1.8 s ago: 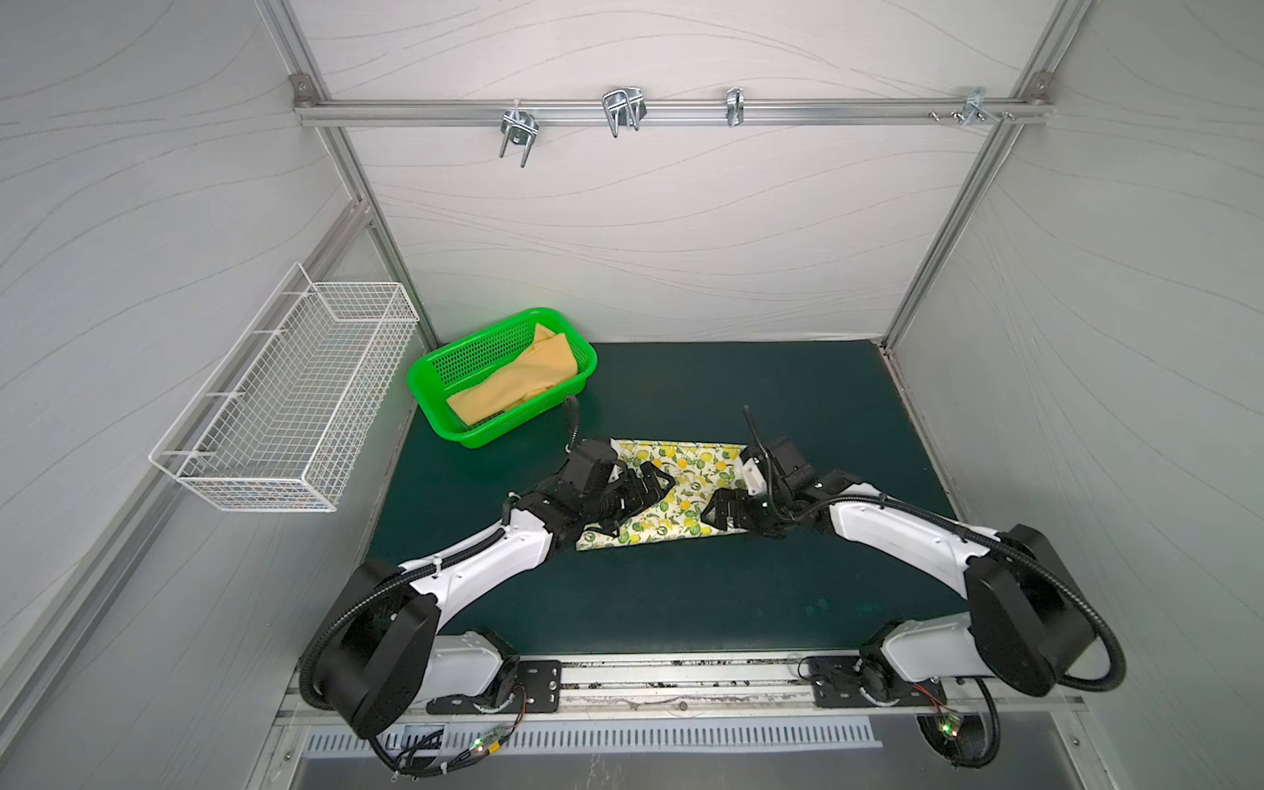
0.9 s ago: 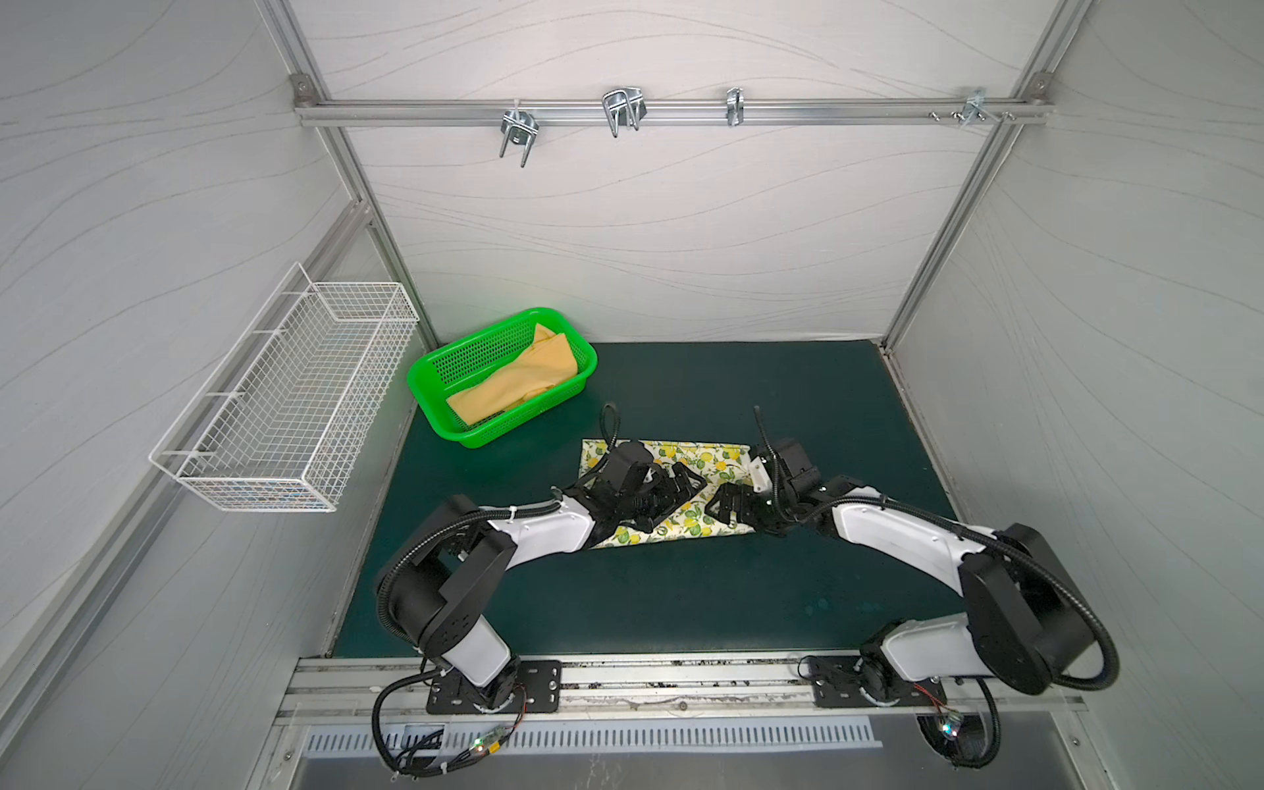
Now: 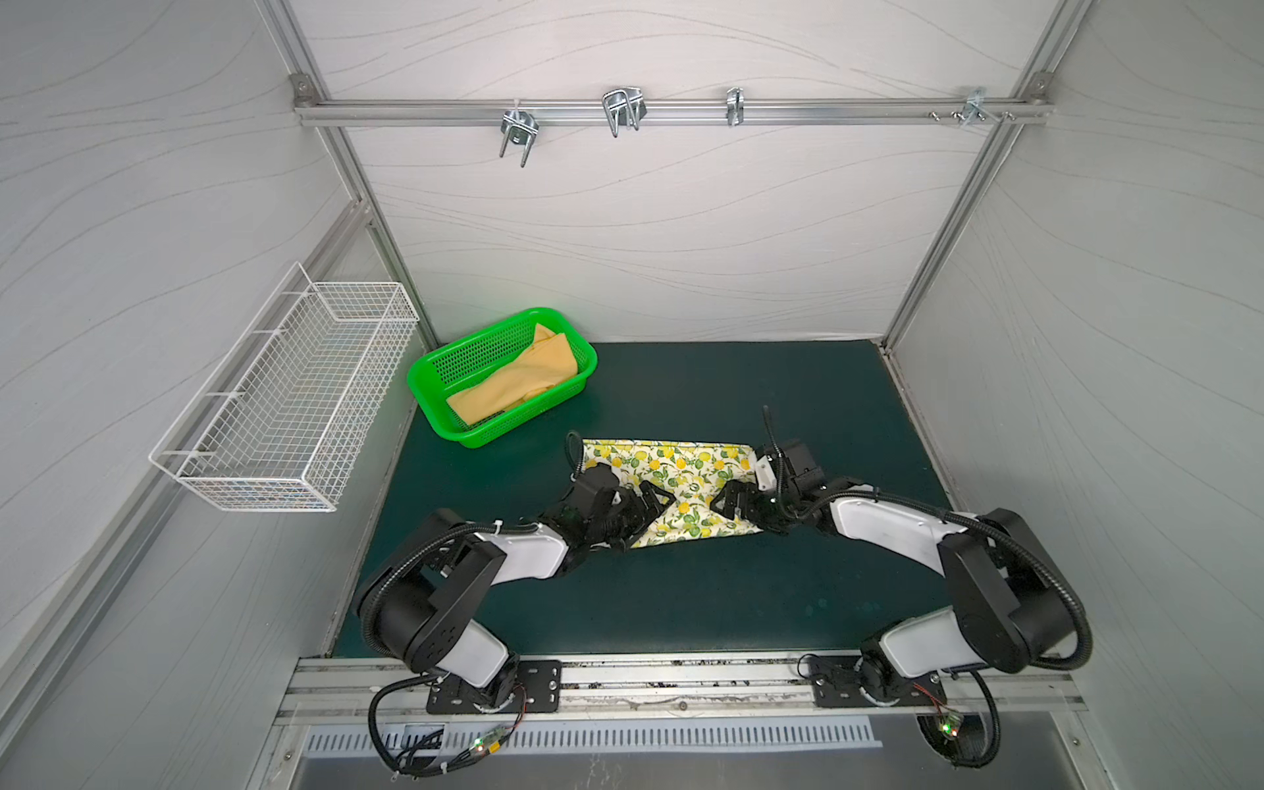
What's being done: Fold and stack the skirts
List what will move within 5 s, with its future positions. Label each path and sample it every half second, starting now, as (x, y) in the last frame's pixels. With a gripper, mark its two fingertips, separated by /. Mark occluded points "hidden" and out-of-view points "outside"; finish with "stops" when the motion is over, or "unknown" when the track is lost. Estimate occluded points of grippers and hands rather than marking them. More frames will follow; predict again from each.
lemon-print skirt: (673, 492) (673, 492) (670, 494) (667, 495) (664, 496) (662, 497) (662, 497) (662, 496) (662, 496) (677, 491) (709, 479)
robot's left gripper: (645, 526)/(672, 498) (610, 532)/(642, 504) (599, 541)/(630, 513) (592, 544)/(623, 515) (583, 544)/(617, 516) (599, 479)/(638, 457) (601, 492)/(638, 470) (597, 489)/(633, 466) (600, 488)/(634, 464) (608, 489)/(644, 467) (689, 491)/(724, 473)
robot's right gripper: (714, 507)/(751, 519) (715, 501)/(753, 514) (699, 449)/(737, 461) (703, 439)/(738, 453) (704, 435)/(740, 448) (729, 459)/(769, 467) (733, 494)/(768, 502) (717, 493)/(748, 500) (724, 494)/(732, 496) (747, 483)/(751, 484) (770, 463)/(774, 463)

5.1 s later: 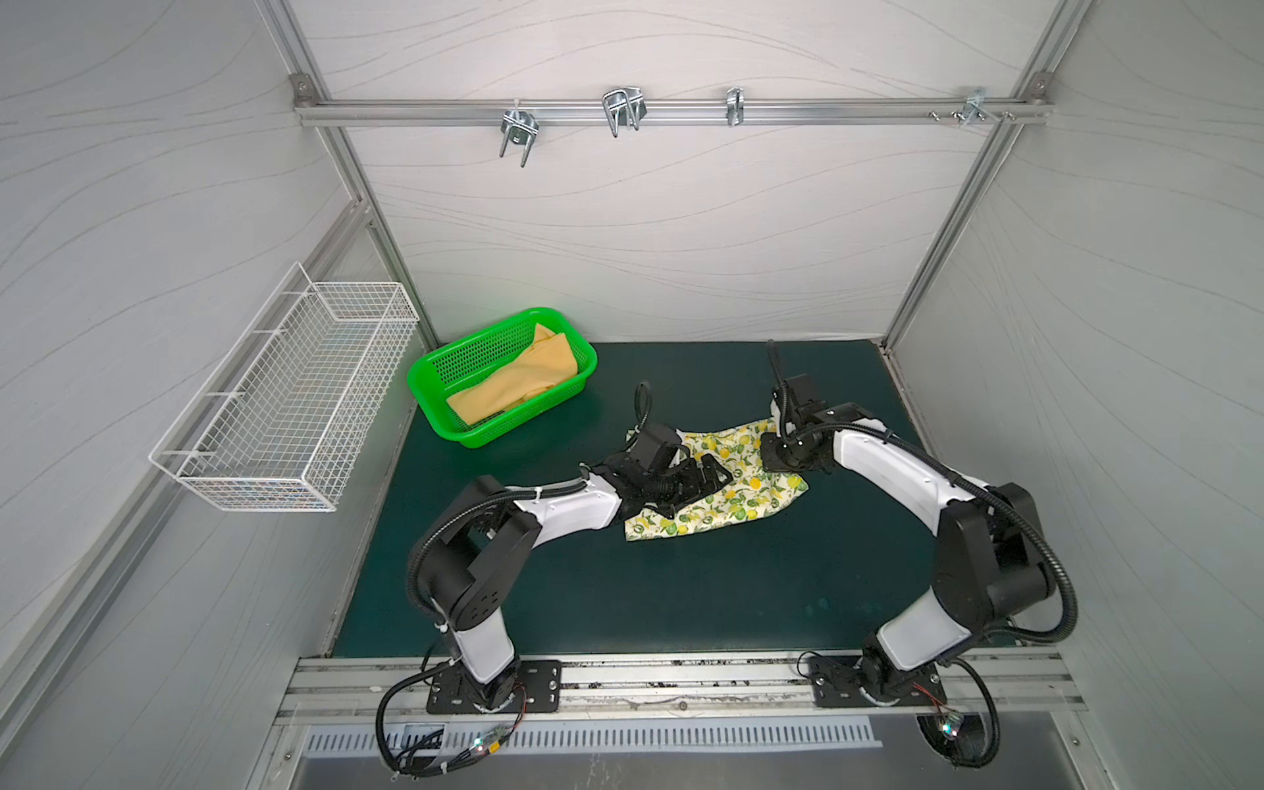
lemon-print skirt: (713, 478) (713, 480) (713, 480) (701, 483) (696, 484) (701, 481) (705, 478) (701, 478) (686, 482) stops
robot's left gripper: (696, 497)/(732, 478) (729, 518)/(761, 496) (735, 529)/(767, 509) (730, 527)/(764, 507) (681, 478)/(712, 455) (649, 503)/(685, 484) (646, 510)/(682, 491) (652, 502)/(687, 484) stops
robot's right gripper: (772, 462)/(776, 462) (775, 463)/(779, 463) (774, 465)/(778, 465) (752, 466)/(756, 467) (748, 462)/(751, 463) (754, 455)/(758, 456) (762, 454)/(765, 455) (741, 454)/(745, 455) (698, 463)/(701, 464) (677, 462)/(684, 466) (657, 457)/(671, 472)

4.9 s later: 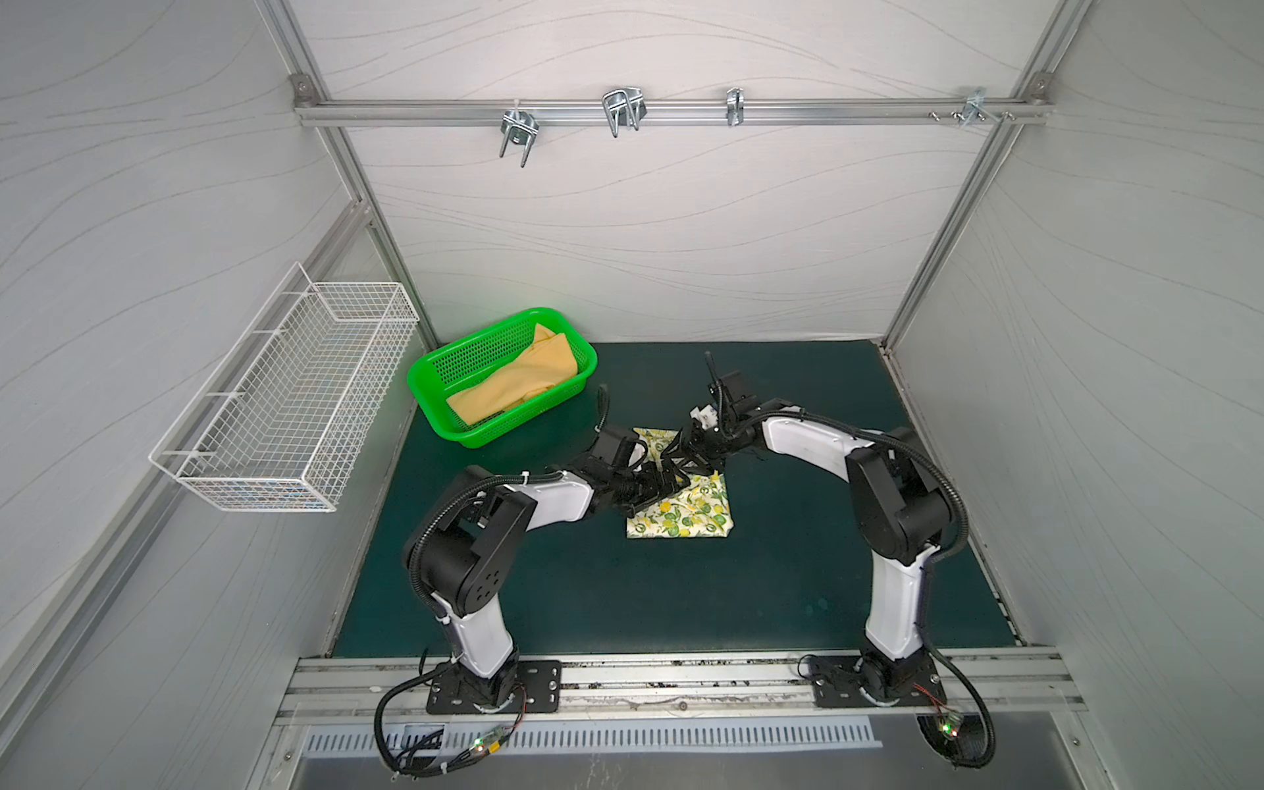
robot's left gripper: (655, 500)/(689, 483) (653, 500)/(687, 484) (650, 501)/(685, 485) (647, 506)/(683, 490) (647, 505)/(683, 489) (647, 506)/(682, 490) (639, 503)/(676, 487) (691, 481)/(735, 473) (719, 496)/(763, 488) (716, 486)/(762, 481) (691, 491)/(739, 491)
robot's right gripper: (661, 457)/(674, 469) (643, 443)/(666, 476) (649, 401)/(675, 430) (676, 458)/(710, 479) (663, 469)/(694, 493) (656, 457)/(682, 485) (687, 425)/(711, 452) (690, 442)/(713, 470) stops

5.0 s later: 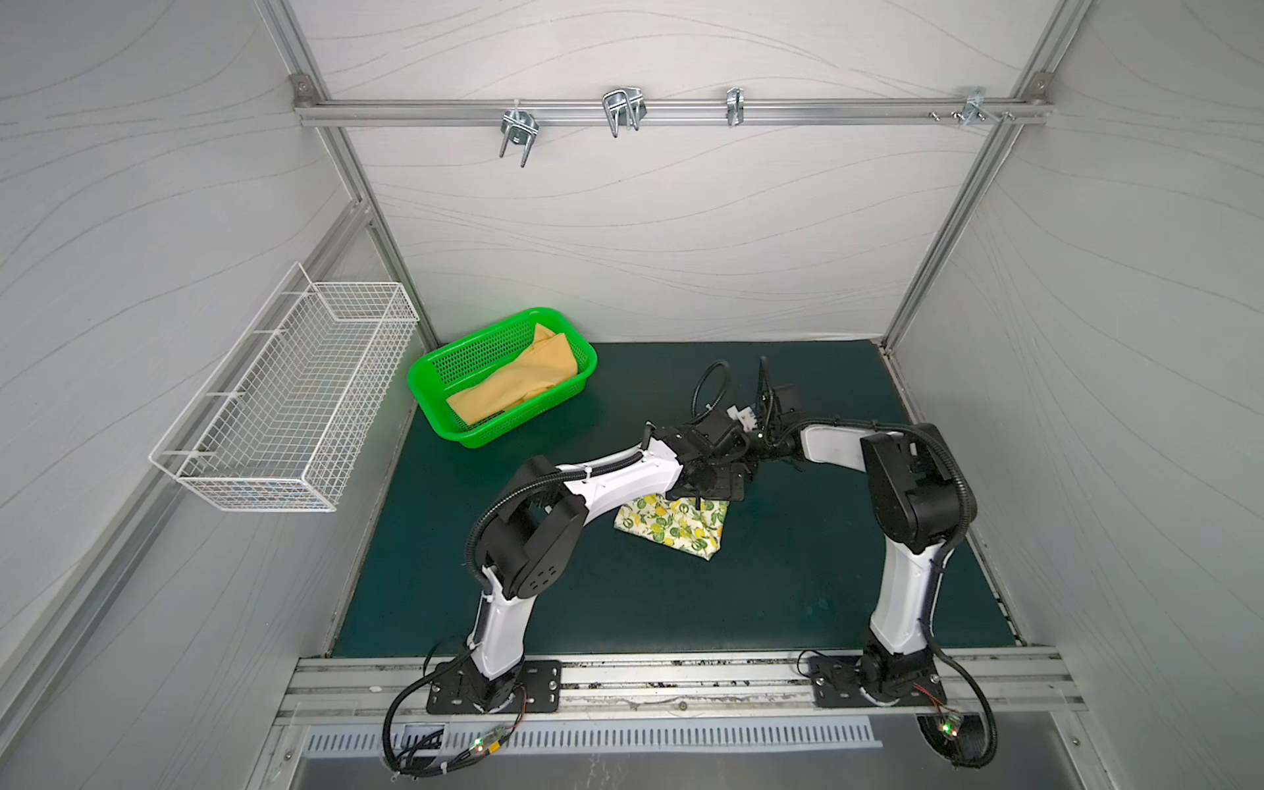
robot's left gripper: (691, 491)/(739, 491) (659, 522)/(708, 524) (667, 478)/(716, 489) (643, 495)/(689, 505) (623, 515)/(671, 518) (606, 528)/(653, 526) (589, 523)/(637, 516) (571, 504)/(617, 496) (577, 476)/(622, 470) (575, 463)/(622, 453) (589, 529)/(634, 516)
robot's right gripper: (691, 444)/(713, 470) (693, 444)/(714, 470) (693, 445)/(714, 470) (693, 445)/(714, 470) (694, 445)/(715, 470) (695, 445)/(716, 470) (699, 452)/(718, 477) (707, 467)/(725, 492) (691, 489)/(713, 513) (685, 439)/(715, 455) (671, 452)/(701, 471)

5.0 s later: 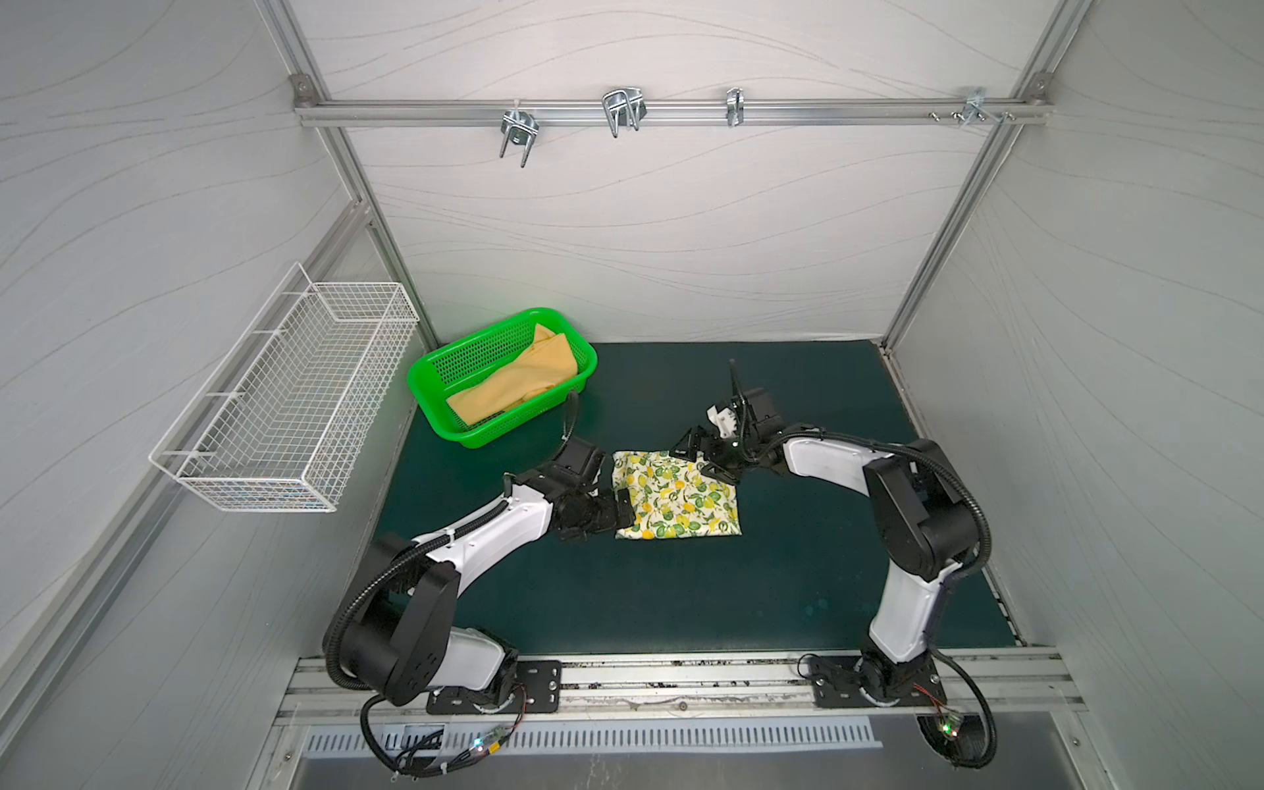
lemon-print skirt: (675, 494) (675, 494) (671, 494) (667, 494) (666, 494) (666, 494) (666, 494) (666, 494) (664, 494) (655, 492) (704, 459)
robot's left gripper: (589, 529)/(634, 516) (584, 540)/(629, 526) (570, 526)/(617, 517) (568, 508)/(617, 503) (580, 469)/(626, 464) (577, 474)/(622, 472) (580, 473)/(625, 472) (581, 443)/(629, 436) (576, 470)/(624, 459) stops
robot's right gripper: (671, 452)/(701, 471) (677, 452)/(706, 471) (676, 446)/(705, 465) (681, 444)/(710, 459) (694, 452)/(726, 464) (698, 468)/(733, 480) (705, 502)/(748, 507) (701, 511)/(744, 514) (691, 498)/(724, 502) (695, 495)/(698, 496) (736, 446)/(738, 446)

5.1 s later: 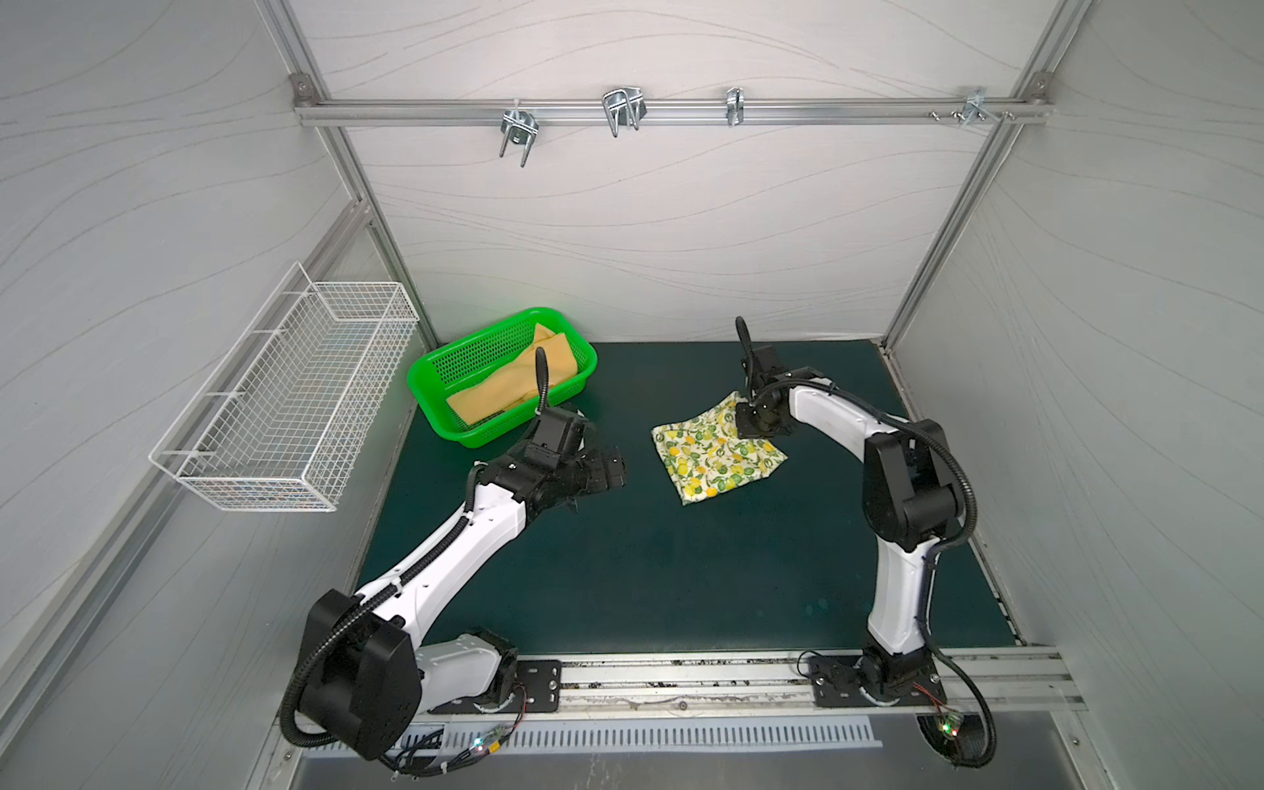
lemon-print skirt: (717, 450) (762, 419) (800, 406) stops
plain yellow skirt: (515, 377) (515, 377) (515, 377) (515, 377) (515, 377) (516, 377) (517, 376) (528, 374) (569, 369) (648, 466) (711, 492)
robot's left gripper: (577, 478)/(623, 465) (582, 475)/(628, 463) (583, 479)/(628, 467) (585, 424)/(631, 408) (537, 365)/(578, 343) (510, 383)/(546, 363) (528, 405)/(544, 396) (538, 378)/(540, 376) (591, 356)/(594, 354) (649, 447)/(652, 446) (704, 477)/(708, 477)
robot's right gripper: (750, 433)/(751, 433) (799, 401)/(801, 401) (841, 391)/(852, 389) (808, 356)/(853, 363) (749, 378)/(791, 387) (727, 429)/(768, 435) (724, 444)/(763, 451) (722, 448)/(761, 455) (722, 441)/(761, 448) (739, 435)/(777, 443) (768, 435)/(808, 448)

